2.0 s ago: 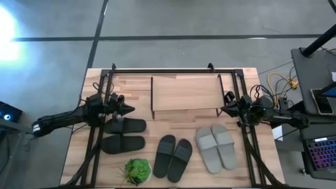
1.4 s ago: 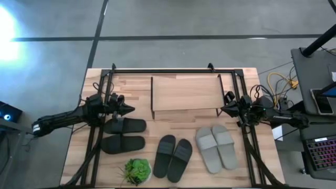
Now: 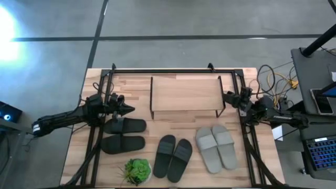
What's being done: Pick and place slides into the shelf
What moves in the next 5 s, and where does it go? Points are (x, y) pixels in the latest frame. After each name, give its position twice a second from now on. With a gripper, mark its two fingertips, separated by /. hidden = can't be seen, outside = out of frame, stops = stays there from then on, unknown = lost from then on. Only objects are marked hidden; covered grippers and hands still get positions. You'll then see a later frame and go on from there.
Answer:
robot's right gripper: (221, 95)/(221, 95) (224, 96)/(224, 96) (230, 89)/(230, 89) (221, 91)/(221, 91) (216, 94)/(216, 94) (215, 96)/(216, 91) (220, 108)/(221, 103) (227, 133)/(228, 128) (233, 145)/(233, 138) (224, 145)/(224, 139) (219, 153)/(219, 146)

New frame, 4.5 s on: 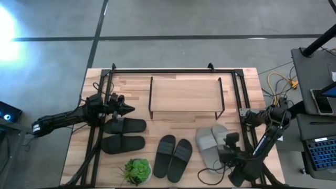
light gray slide: (208, 150) (208, 150) (208, 150) (208, 149) (204, 143) (198, 136) (193, 128) (194, 122) stops
robot's right gripper: (224, 145)/(224, 139) (219, 153)/(219, 146) (210, 153)/(209, 146) (209, 147)/(208, 141) (205, 137)/(205, 136) (197, 126)/(197, 126) (193, 115)/(193, 115) (193, 116)/(194, 113) (195, 116)/(197, 112) (195, 117)/(196, 113) (200, 126)/(201, 121)

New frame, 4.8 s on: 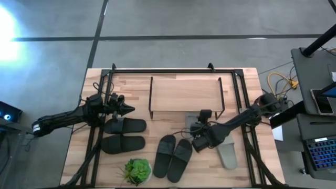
light gray slide: (225, 146) (225, 146) (225, 146) (225, 147) (226, 147) (224, 144) (220, 143) (214, 138) (210, 131) (209, 125) (209, 124)
robot's right gripper: (196, 123)/(197, 118) (214, 138)/(214, 132) (226, 143)/(226, 137) (230, 144)/(230, 139) (229, 148)/(230, 142) (228, 138)/(228, 135) (221, 136)/(221, 136) (216, 127)/(216, 127) (210, 121)/(210, 121) (211, 118)/(212, 117) (210, 122)/(212, 116)

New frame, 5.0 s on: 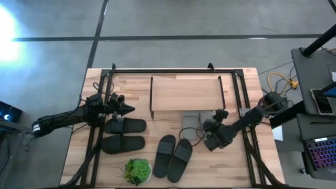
light gray slide: (209, 124) (209, 124) (209, 124) (209, 124) (209, 124) (209, 124) (209, 124) (209, 123) (209, 120) (208, 115) (208, 115)
robot's right gripper: (210, 122)/(212, 116) (210, 129)/(212, 123) (218, 137)/(218, 137) (222, 143)/(222, 143) (221, 151)/(221, 151) (219, 154)/(219, 154) (217, 150)/(217, 150) (216, 148)/(216, 148) (212, 138)/(212, 138) (209, 142)/(209, 142) (198, 141)/(198, 141)

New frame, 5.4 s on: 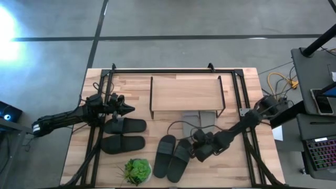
light gray slide: (191, 119) (191, 118) (191, 112) (191, 112) (191, 112) (191, 112) (191, 112) (191, 112) (191, 110) (191, 108) (191, 106)
light gray slide: (208, 115) (208, 115) (208, 115) (208, 115) (208, 115) (207, 109) (207, 107) stops
robot's right gripper: (192, 145)/(192, 145) (189, 141)/(189, 141) (189, 135)/(189, 135) (193, 137)/(193, 137) (210, 141)/(210, 141) (211, 134)/(211, 134) (213, 124)/(213, 124) (205, 131)/(205, 131) (194, 137)/(194, 137) (187, 131)/(187, 131) (188, 124)/(188, 124)

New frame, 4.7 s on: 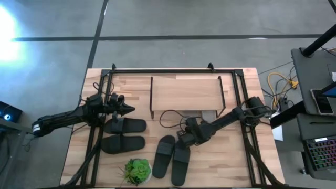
robot's right gripper: (188, 127)/(188, 127) (187, 129)/(187, 129) (189, 145)/(189, 145) (194, 157)/(194, 157) (201, 166)/(201, 166) (199, 167)/(199, 167) (192, 163)/(192, 163) (182, 162)/(183, 160) (181, 161)/(182, 155) (182, 168)/(183, 162) (182, 162)/(184, 156)

